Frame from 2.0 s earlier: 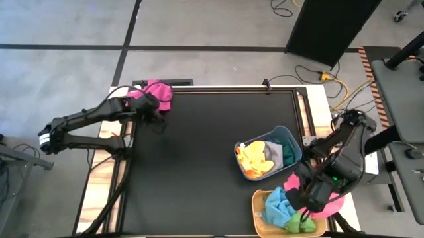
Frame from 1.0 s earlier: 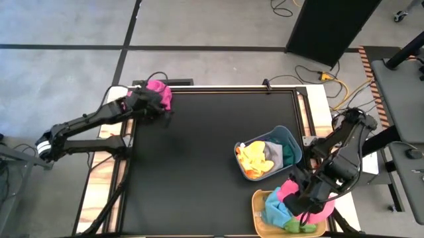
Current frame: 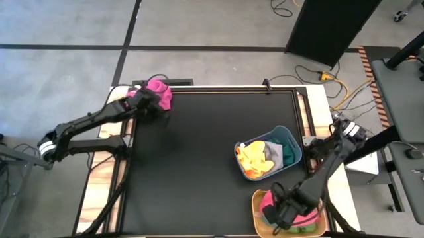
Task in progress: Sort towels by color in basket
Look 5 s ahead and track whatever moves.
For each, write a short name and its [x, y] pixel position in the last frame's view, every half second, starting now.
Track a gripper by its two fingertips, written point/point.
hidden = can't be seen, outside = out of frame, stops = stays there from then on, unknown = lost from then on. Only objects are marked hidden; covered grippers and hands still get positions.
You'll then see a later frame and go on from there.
magenta towel: [150, 97] [149, 99] [148, 100] [162, 102] [187, 120] [204, 136] [203, 138] [203, 146] [218, 162] [240, 181] [262, 200]
left gripper: [164, 128]/[169, 116] [154, 113]/[160, 107] [148, 102]/[153, 100] [162, 107]/[166, 104] [182, 125]/[185, 122] [195, 139]/[196, 137] [200, 142]/[201, 140] [194, 141]/[197, 134] [185, 139]/[189, 130] [177, 136]/[178, 127] [168, 134]/[168, 124]
right gripper: [266, 209]/[269, 206] [266, 209]/[270, 202] [265, 207]/[272, 196] [261, 196]/[265, 180] [251, 182]/[249, 165] [224, 161]/[224, 141] [208, 144]/[210, 132] [211, 144]/[212, 138] [223, 157]/[224, 154] [241, 179]/[243, 176] [259, 201]/[261, 198]

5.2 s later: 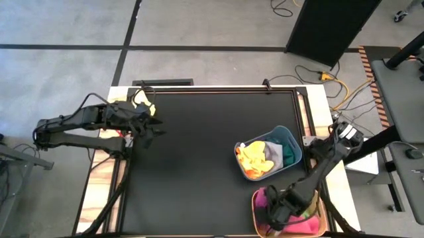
magenta towel: [270, 208] [276, 208] [279, 209] stops
pale yellow towel: [142, 106] [142, 106] [142, 106] [143, 106] [143, 106] [143, 107] [145, 107] [149, 108] [180, 114] [215, 129] [241, 153]
left gripper: [165, 133]/[164, 122] [160, 131]/[159, 120] [156, 130]/[157, 119] [152, 128]/[156, 117] [149, 122]/[157, 113] [146, 117]/[156, 109] [147, 112]/[153, 107] [149, 108]/[153, 106] [182, 118]/[185, 116] [213, 138]/[214, 135] [236, 162]/[237, 160]
right gripper: [266, 210]/[268, 206] [270, 211]/[273, 206] [269, 213]/[274, 202] [270, 213]/[276, 198] [275, 209]/[280, 193] [278, 203]/[283, 186] [275, 189]/[278, 172] [274, 177]/[274, 160] [277, 163]/[280, 146] [266, 168]/[267, 150] [266, 166]/[266, 148]

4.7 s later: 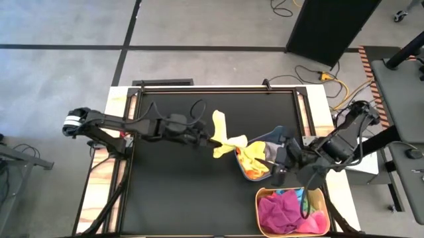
pale yellow towel: [226, 137] [251, 163] [272, 186] [277, 194] [281, 201] [286, 211] [288, 212] stops
left gripper: [221, 146]/[222, 143] [245, 173]/[247, 170] [265, 195]/[267, 192] [267, 198]/[270, 195] [270, 201]/[273, 197] [270, 211]/[278, 197] [225, 201]/[233, 185] [176, 189]/[185, 173] [155, 174]/[164, 157] [166, 168]/[173, 149] [170, 170]/[175, 151]
right gripper: [257, 177]/[256, 159] [273, 159]/[273, 140] [285, 146]/[287, 128] [288, 157]/[290, 139] [290, 167]/[293, 150] [291, 186]/[295, 169] [285, 197]/[289, 182] [278, 206]/[283, 194] [268, 205]/[271, 195] [237, 178]/[236, 166] [213, 148]/[210, 136]

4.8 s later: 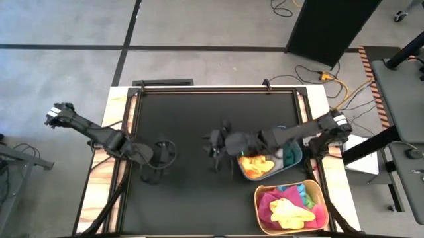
left gripper: [166, 175]/[170, 155] [178, 163]/[181, 145] [186, 157]/[187, 141] [184, 157]/[183, 142] [176, 153]/[175, 140] [171, 152]/[171, 138] stops
right gripper: [205, 149]/[202, 138] [227, 146]/[222, 133] [241, 147]/[237, 136] [247, 152]/[246, 142] [256, 149]/[256, 140] [262, 148]/[262, 140] [267, 146]/[267, 141] stops

